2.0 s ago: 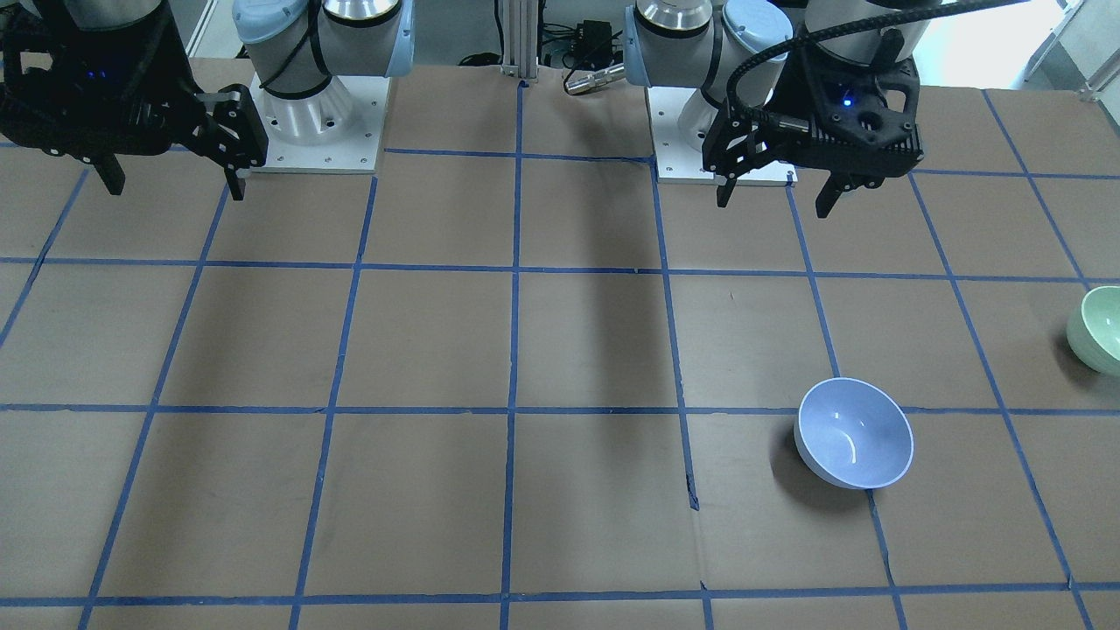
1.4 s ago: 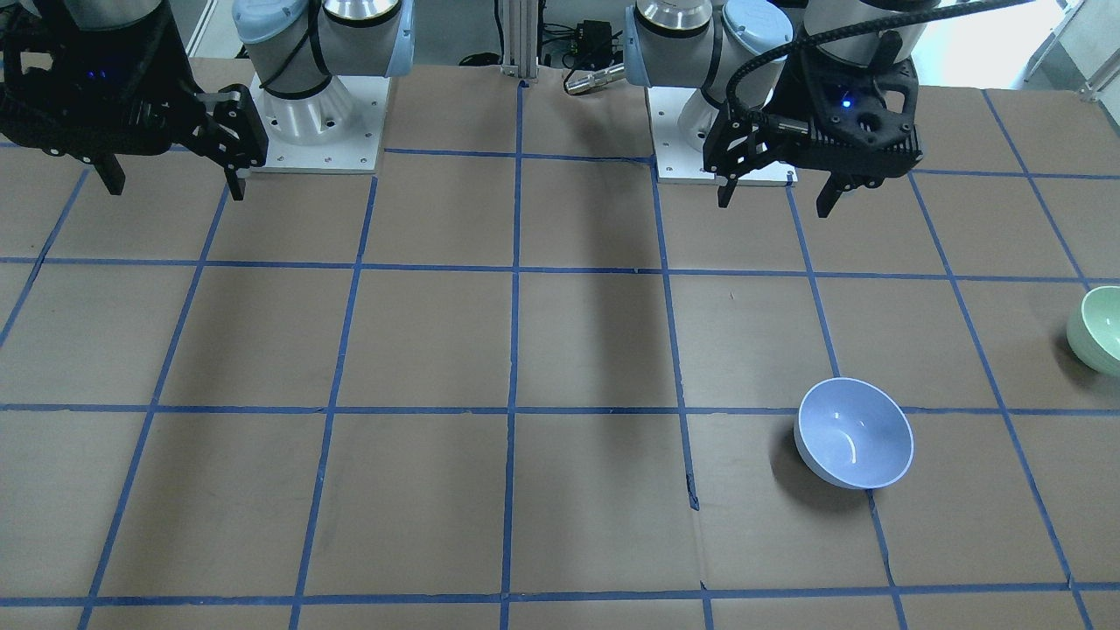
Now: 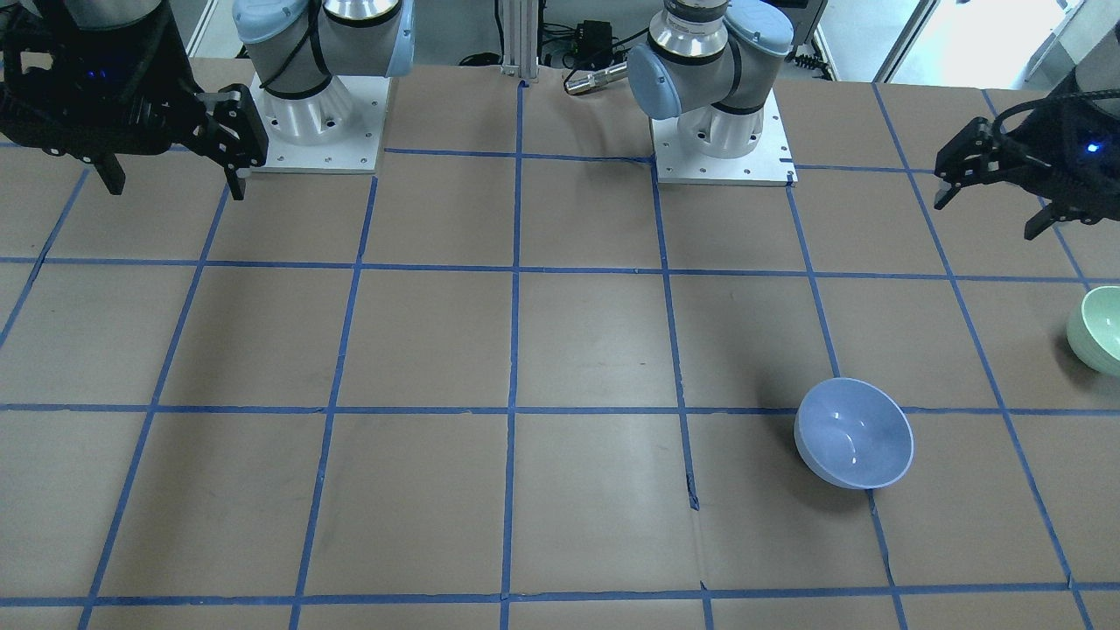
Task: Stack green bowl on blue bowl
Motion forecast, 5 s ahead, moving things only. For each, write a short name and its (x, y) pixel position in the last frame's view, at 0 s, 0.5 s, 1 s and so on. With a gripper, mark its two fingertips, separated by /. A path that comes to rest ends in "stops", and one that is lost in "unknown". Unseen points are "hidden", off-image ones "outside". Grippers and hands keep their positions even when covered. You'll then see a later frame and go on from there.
robot's left gripper: (1021, 233)/(938, 206) (1103, 231)/(1028, 192) (1118, 237)/(1059, 190) outside/(1082, 214) outside/(1091, 247) (1116, 312)/(1086, 266) (1107, 323)/(1080, 278) (1100, 326)/(1074, 283) (1096, 324)/(1075, 288) (1085, 313)/(1079, 303) (1084, 310)/(1082, 306)

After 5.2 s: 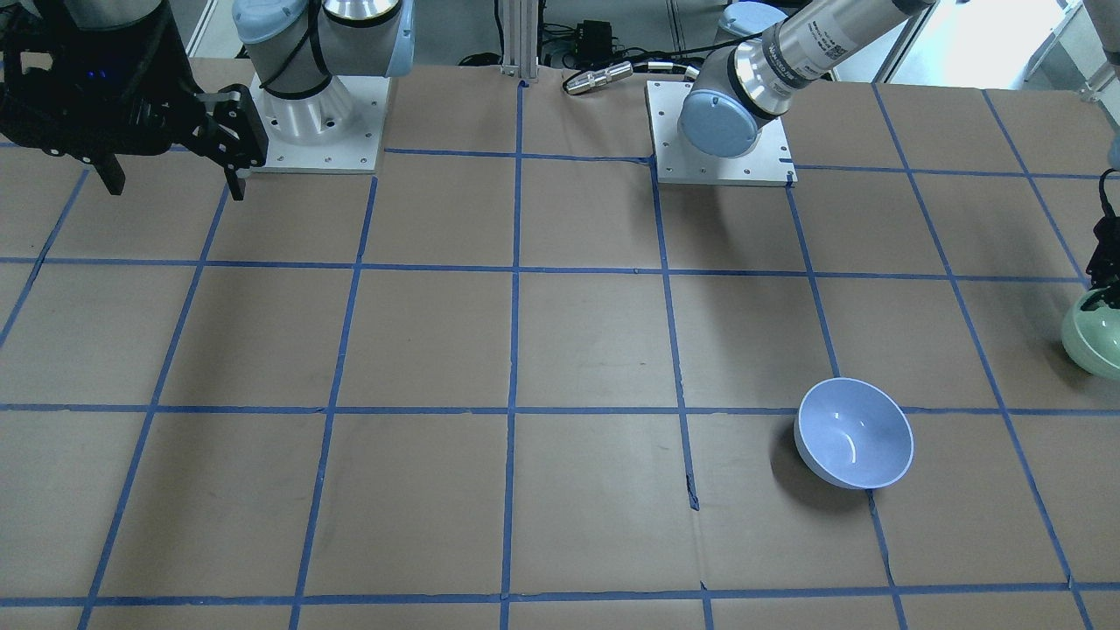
green bowl: (1111, 334) (1115, 346) (1118, 366) (1101, 403) (1002, 415) (918, 425) (895, 422) (870, 424) (861, 427) stops
robot's left gripper: (1085, 309)/(1083, 305) (1108, 308)/(1107, 306) outside (1077, 372)/(1075, 369) (959, 385)/(958, 382) (894, 377)/(894, 374) (867, 372)/(867, 370) (859, 375)/(859, 371) (868, 395)/(858, 350) (912, 384)/(880, 319) (891, 331)/(841, 262)

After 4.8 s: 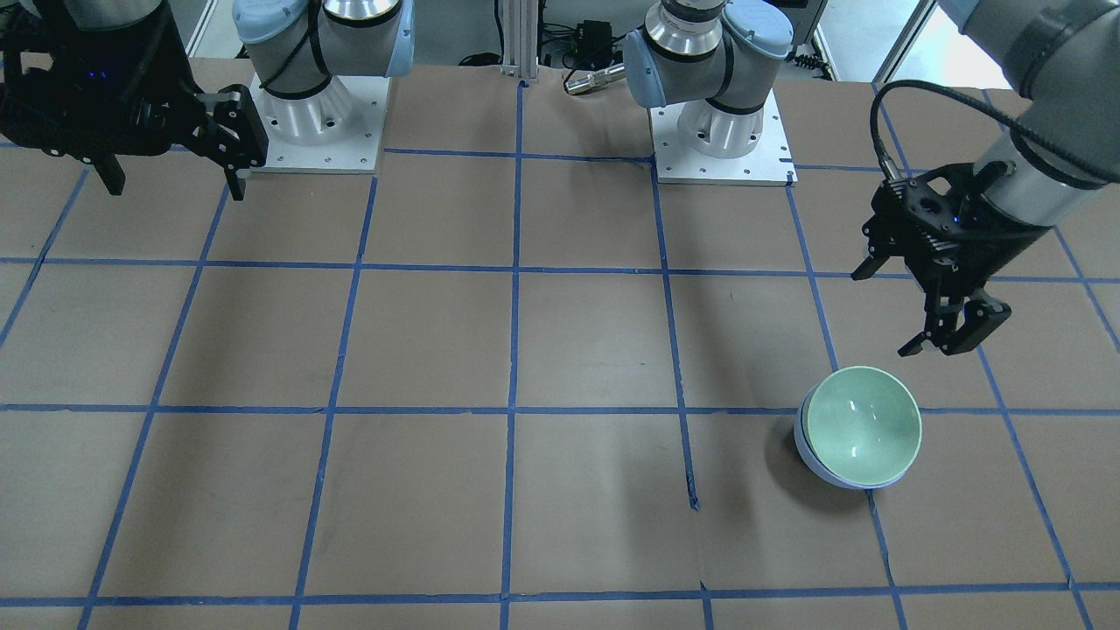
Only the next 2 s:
robot's left gripper: (903, 352)/(860, 283) (855, 306)/(798, 240) (804, 277)/(735, 222) (799, 246)/(714, 213) (801, 217)/(713, 204)

